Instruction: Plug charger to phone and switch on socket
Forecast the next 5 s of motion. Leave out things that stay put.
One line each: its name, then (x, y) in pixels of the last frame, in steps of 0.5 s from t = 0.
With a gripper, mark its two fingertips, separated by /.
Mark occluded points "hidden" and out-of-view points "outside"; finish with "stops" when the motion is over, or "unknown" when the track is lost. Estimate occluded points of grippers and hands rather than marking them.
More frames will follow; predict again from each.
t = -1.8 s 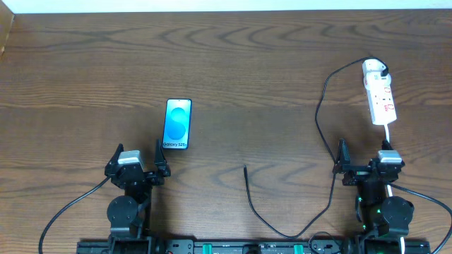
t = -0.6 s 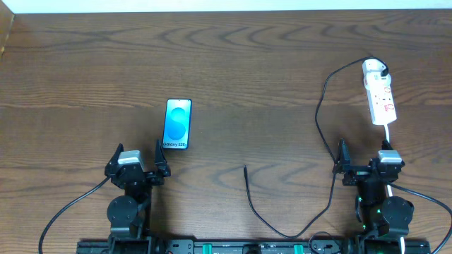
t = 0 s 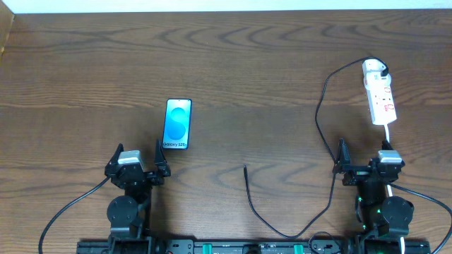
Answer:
robot's left gripper: (123, 145)/(157, 142) (123, 145)/(157, 142) (123, 145)/(157, 142) (123, 145)/(157, 142) (125, 144)/(159, 141) (123, 118)/(157, 116) (123, 107)/(158, 106) (132, 103)/(164, 103) (136, 110)/(170, 111) (149, 106)/(181, 106) (160, 113)/(191, 114)

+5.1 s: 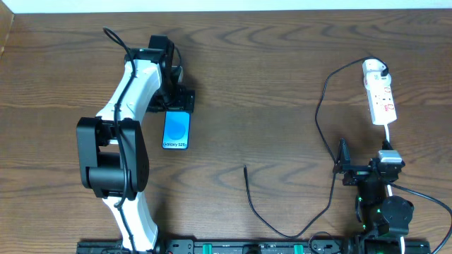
robot's left gripper: (159, 110)/(190, 111) (158, 114)/(189, 116) (159, 115)/(190, 116) (161, 119)/(191, 120) stops

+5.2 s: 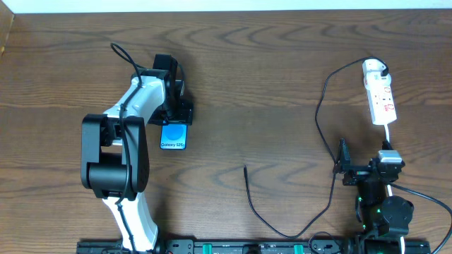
smartphone with blue screen: (174, 124) (174, 124) (175, 124) (175, 124) (175, 124) (174, 124) (174, 124) (181, 120) (194, 114) (227, 100) (232, 101)
robot's left gripper: (164, 121)/(188, 122) (165, 121)/(187, 122) (162, 122)/(190, 123) (161, 124)/(190, 126) (162, 124)/(188, 126) (164, 124)/(186, 125) (164, 124)/(186, 125) (163, 121)/(185, 122) (186, 117)/(206, 115) (221, 107)/(231, 91) (231, 110)/(235, 84)

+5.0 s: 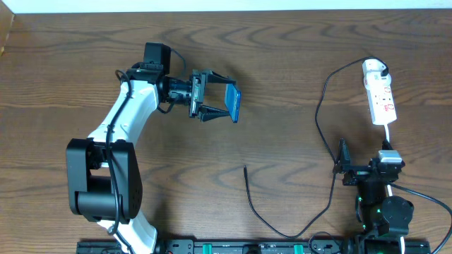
smartphone with blue screen: (232, 101) (233, 101) (233, 101) (233, 101) (233, 101) (233, 101) (233, 101) (233, 101) (230, 100) (227, 95) (227, 86)
robot's left gripper: (231, 110)/(235, 84) (232, 110)/(235, 83) (232, 110)/(235, 83) (232, 110)/(235, 83) (232, 110)/(235, 83) (232, 110)/(235, 83) (232, 110)/(235, 83) (232, 110)/(235, 83) (228, 110)/(233, 85) (224, 102)/(230, 79) (224, 93)/(230, 71)
robot's right gripper: (343, 141)/(381, 141) (343, 141)/(381, 141) (343, 141)/(381, 141) (343, 141)/(381, 141) (343, 141)/(381, 141) (343, 141)/(381, 141) (343, 141)/(381, 141) (343, 141)/(381, 141) (343, 141)/(381, 141) (345, 138)/(385, 138) (344, 134)/(385, 131)

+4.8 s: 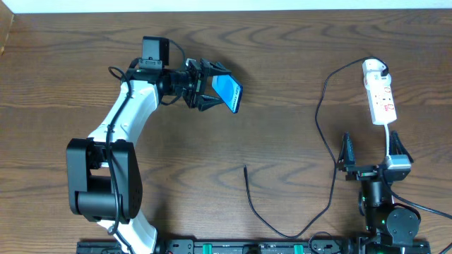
smartphone with blue screen: (227, 90) (227, 80) (231, 81) (245, 83) (256, 87) (264, 90) (271, 91) (276, 91) (281, 91) (285, 92) (285, 90)
robot's left gripper: (224, 97)/(230, 74) (224, 89)/(230, 67) (224, 86)/(229, 63) (242, 91)/(250, 69) (251, 95)/(260, 74) (254, 97)/(264, 75) (262, 97)/(272, 76) (271, 98)/(280, 75) (276, 100)/(285, 77) stops
robot's right gripper: (347, 134)/(389, 132) (344, 109)/(386, 101) (310, 74)/(332, 56) (287, 81)/(299, 76) (267, 97)/(287, 93) (262, 99)/(285, 95) (267, 98)/(288, 96) (270, 97)/(288, 96) (275, 96)/(284, 96) (280, 95)/(283, 95) (285, 92)/(285, 92)

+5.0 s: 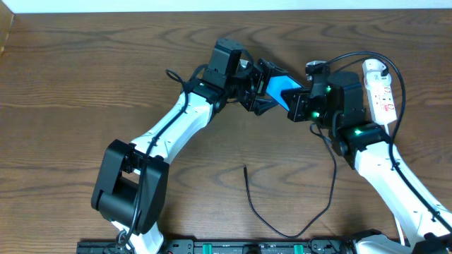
smartphone with blue screen: (285, 90) (317, 56) (287, 58) (280, 60) (277, 61) (276, 61) (271, 63) (269, 66) (260, 61) (195, 65) (168, 70)
robot's left gripper: (277, 100)/(287, 74) (261, 76)/(268, 45) (256, 58)/(263, 28) (253, 56)/(259, 25) (250, 60)/(257, 33) (257, 61)/(264, 37) (259, 54)/(262, 45) (260, 50)/(261, 48) (251, 46)/(251, 44) (186, 39)/(186, 38) (168, 45)/(168, 45)
robot's right gripper: (285, 92)/(285, 92) (318, 63)/(318, 63) (293, 60)/(293, 60) (279, 65)/(279, 65) (279, 64)/(279, 64) (278, 64)/(278, 64) (274, 65)/(274, 65) (270, 67)/(270, 67) (278, 48)/(268, 82) (294, 57)/(292, 74) (274, 61)/(283, 81)

